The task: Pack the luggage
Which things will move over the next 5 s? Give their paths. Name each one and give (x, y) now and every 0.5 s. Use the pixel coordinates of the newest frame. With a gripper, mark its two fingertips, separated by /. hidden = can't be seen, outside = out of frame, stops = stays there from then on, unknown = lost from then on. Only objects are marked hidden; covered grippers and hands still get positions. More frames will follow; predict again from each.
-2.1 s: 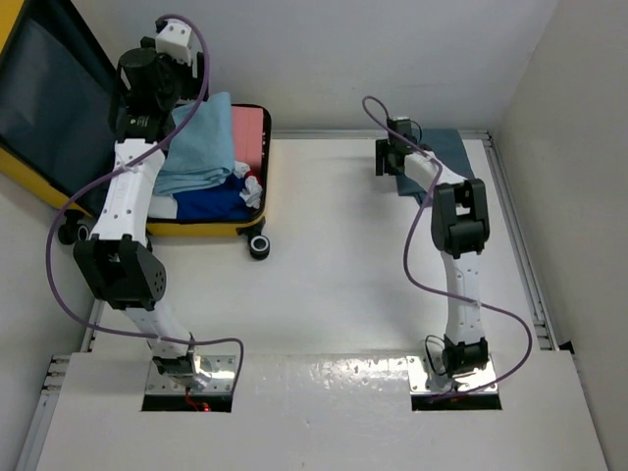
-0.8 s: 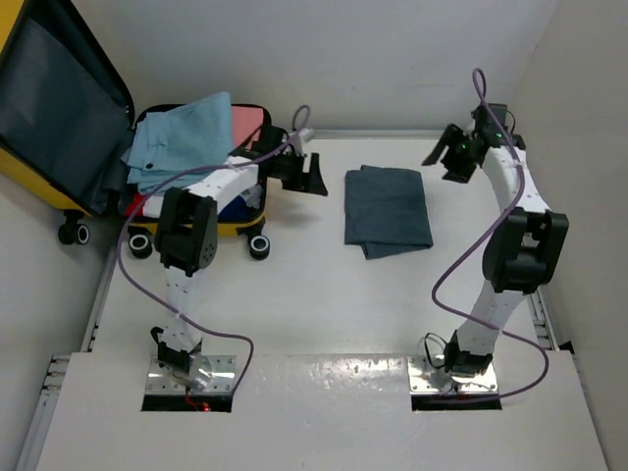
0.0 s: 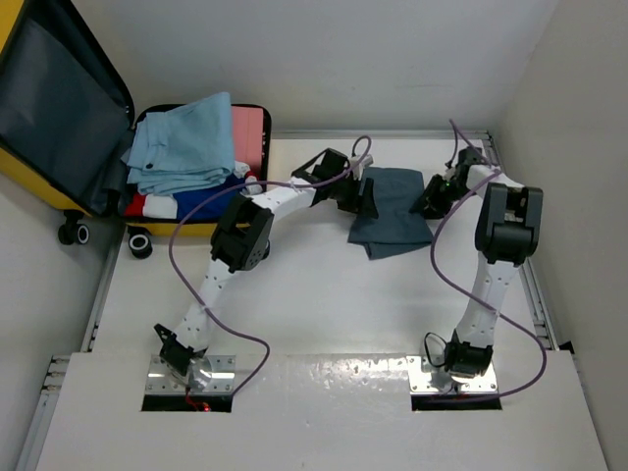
yellow Pikachu suitcase: (129, 142) (129, 142) (129, 142) (129, 142) (129, 142) (129, 142) (129, 142) (155, 151) (185, 162) stops
dark blue-grey garment: (391, 211) (351, 195) (260, 132) (183, 161) (179, 163) (181, 164) (182, 164) hidden hidden hidden hidden
robot's left gripper: (363, 212)/(376, 215) (332, 175)/(332, 175) (227, 111)/(227, 111) (148, 167)/(150, 167) (134, 93)/(168, 97) (5, 26)/(53, 34) outside/(16, 58) (121, 22)/(162, 42) outside (36, 64)/(75, 55) (110, 133)/(131, 131)
robot's right gripper: (411, 212)/(417, 217) (380, 186)/(381, 186) (290, 117)/(292, 117) (283, 182)/(291, 184) (317, 158)/(326, 160) (322, 159)/(332, 161) (321, 161)/(331, 163) (326, 169)/(335, 170) (346, 179)/(356, 182) (326, 165)/(338, 167) (318, 178)/(333, 177)

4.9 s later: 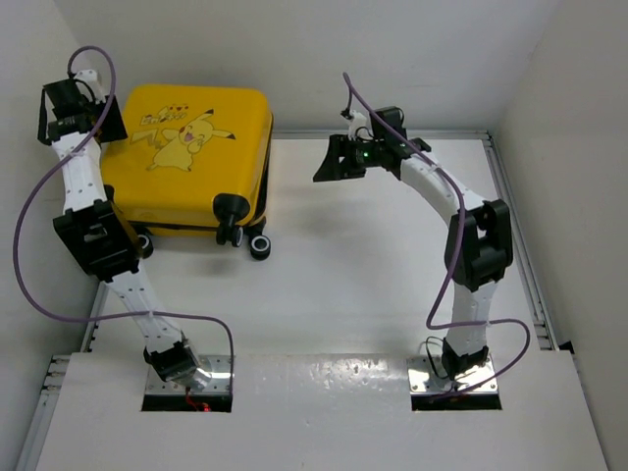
yellow Pikachu suitcase: (185, 162) (185, 162) (185, 162) (186, 163) (187, 164) (186, 163) (190, 163) (244, 162) (297, 161) stops
robot's left gripper: (104, 133)/(125, 131) (187, 124)/(205, 125) (86, 136)/(99, 132) (106, 142)/(110, 142) (231, 122)/(233, 123) (105, 136)/(110, 135) (98, 159)/(102, 159) (162, 190)/(165, 190) (207, 175)/(226, 178) (206, 171)/(226, 174) (207, 171)/(227, 173)
robot's right gripper: (316, 178)/(331, 176) (334, 182)/(350, 178) (322, 189)/(337, 182) (308, 194)/(325, 180) (324, 221)/(344, 202) (327, 219)/(346, 202) (321, 217)/(338, 199) (320, 214)/(340, 198) (345, 213)/(374, 200) (360, 225)/(377, 218) (366, 206)/(382, 200)

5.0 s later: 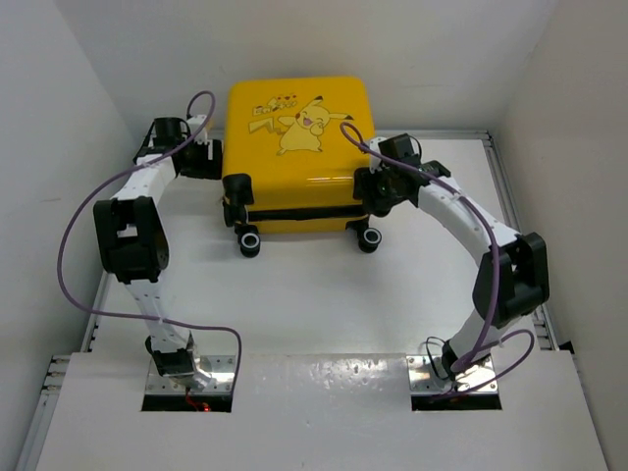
yellow Pikachu suitcase: (300, 159) (300, 158) (300, 159) (300, 159) (300, 159) (295, 155) (296, 155) (310, 157) (331, 161) (340, 164) (347, 165)
robot's left gripper: (207, 171)/(227, 173) (192, 150)/(203, 147) (217, 170)/(226, 168) (205, 163)/(217, 161) (203, 171)/(216, 169) (201, 171)/(215, 170) (201, 171)/(215, 169) (201, 170)/(215, 168) (203, 141)/(218, 139) (247, 146)/(259, 146) (263, 183)/(270, 185)
robot's right gripper: (366, 206)/(382, 200) (356, 214)/(380, 205) (371, 238)/(401, 233) (366, 248)/(394, 242) (360, 238)/(383, 222) (357, 231)/(371, 218) (363, 238)/(376, 227) (389, 227)/(402, 219) (475, 205)/(495, 206) (436, 205)/(447, 209) (438, 220)/(452, 228)

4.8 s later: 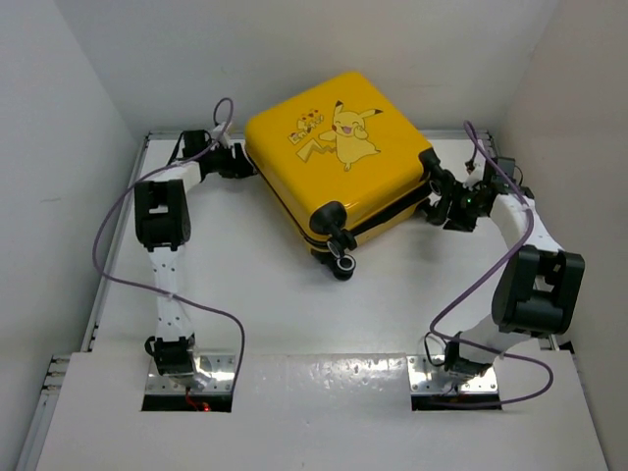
yellow Pikachu suitcase: (345, 166) (349, 165) (349, 165) (365, 179) (371, 180) (347, 167) (333, 161) stops
robot's left gripper: (250, 170)/(259, 171) (259, 177)/(266, 179) (242, 127)/(251, 129) (278, 168)/(283, 169) (286, 189)/(290, 193) (263, 191)/(270, 191) (235, 149)/(250, 149) (245, 155)/(257, 154) (238, 163)/(251, 162) (251, 175)/(255, 174) (253, 175)/(256, 174)
robot's right gripper: (431, 220)/(444, 226) (437, 203)/(448, 212) (437, 232)/(439, 234) (440, 240)/(440, 240) (440, 208)/(440, 208) (407, 159)/(410, 162) (411, 159)/(421, 166) (415, 164)/(427, 170) (424, 173)/(436, 178) (435, 204)/(445, 205) (413, 249)/(419, 246)

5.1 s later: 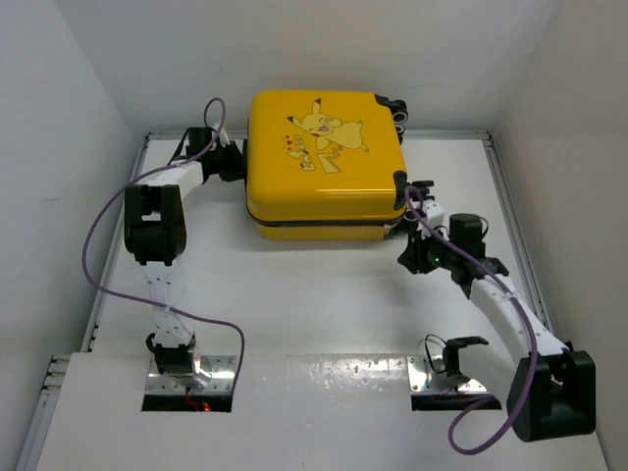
yellow Pikachu suitcase: (332, 165) (333, 168) (332, 168) (330, 169) (330, 169) (330, 169) (330, 169) (328, 165) (325, 159) (318, 150) (316, 149)
robot's left gripper: (253, 175)/(256, 174) (252, 180)/(255, 179) (249, 181)/(251, 180) (246, 183)/(248, 181) (246, 183)/(248, 181) (246, 183)/(248, 181) (246, 183)/(248, 181) (245, 183)/(248, 181) (240, 178)/(242, 176) (236, 170)/(238, 169) (234, 167)/(236, 166)
robot's right gripper: (399, 258)/(404, 255) (381, 237)/(387, 234) (385, 231)/(385, 231) (403, 221)/(405, 221) (380, 239)/(392, 234) (380, 231)/(381, 230) (387, 231)/(387, 231) (401, 229)/(401, 229) (407, 197)/(407, 197) (396, 168)/(396, 168) (384, 152)/(384, 152)

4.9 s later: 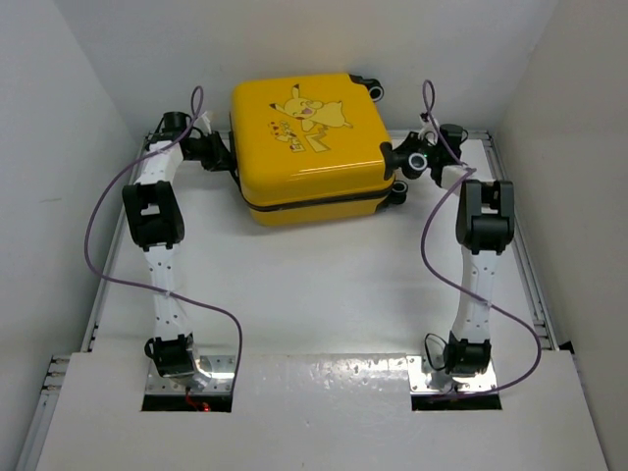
yellow Pikachu suitcase: (316, 149) (315, 152) (274, 156) (236, 162) (234, 160) (231, 161) (232, 161) (250, 158) (265, 157) stops
robot's left gripper: (234, 167)/(237, 166) (219, 164)/(237, 157) (120, 148)/(146, 134) (170, 230)/(189, 212) (148, 202)/(166, 184) (144, 200)/(164, 183) (144, 200)/(163, 183) (172, 191)/(193, 179) (170, 195)/(193, 180) (167, 191)/(190, 176) (135, 171)/(165, 157)
robot's right gripper: (383, 156)/(383, 156) (375, 162)/(378, 163) (346, 180)/(351, 182) (306, 193)/(310, 191) (352, 111)/(374, 103) (314, 158)/(333, 144) (317, 168)/(327, 159) (344, 159)/(356, 153) (347, 171)/(359, 165) (344, 165)/(370, 156) (364, 159)/(394, 147)

